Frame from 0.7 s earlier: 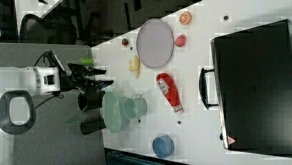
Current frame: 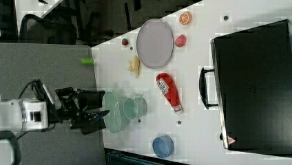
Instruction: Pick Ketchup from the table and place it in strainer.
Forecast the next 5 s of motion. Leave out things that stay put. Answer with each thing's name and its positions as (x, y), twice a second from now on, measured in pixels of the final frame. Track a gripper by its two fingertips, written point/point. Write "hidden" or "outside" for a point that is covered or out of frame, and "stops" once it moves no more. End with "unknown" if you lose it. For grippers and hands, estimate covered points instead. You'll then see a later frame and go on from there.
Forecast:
red ketchup bottle: (169, 92) (169, 92) (169, 92) (169, 92) (169, 92) (168, 91) (167, 91) (148, 93) (128, 95) (108, 97) (100, 103)
black two-finger gripper: (105, 92)/(109, 112) (124, 91)/(128, 103) (143, 91)/(146, 94) (157, 89)/(162, 90) (168, 90)/(173, 91) (171, 90)/(175, 91) (172, 91)/(175, 91) (154, 93)/(157, 94) (133, 96)/(137, 97) (114, 100)/(117, 100) (105, 105)/(107, 105)

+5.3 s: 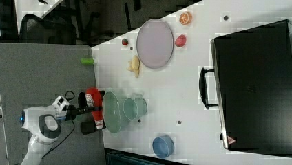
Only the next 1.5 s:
red ketchup bottle: (95, 106) (103, 107) (110, 107) (116, 108)
black two-finger gripper: (99, 108)/(102, 108) (103, 107)/(105, 108) (107, 106)/(109, 107) (110, 105)/(112, 106)

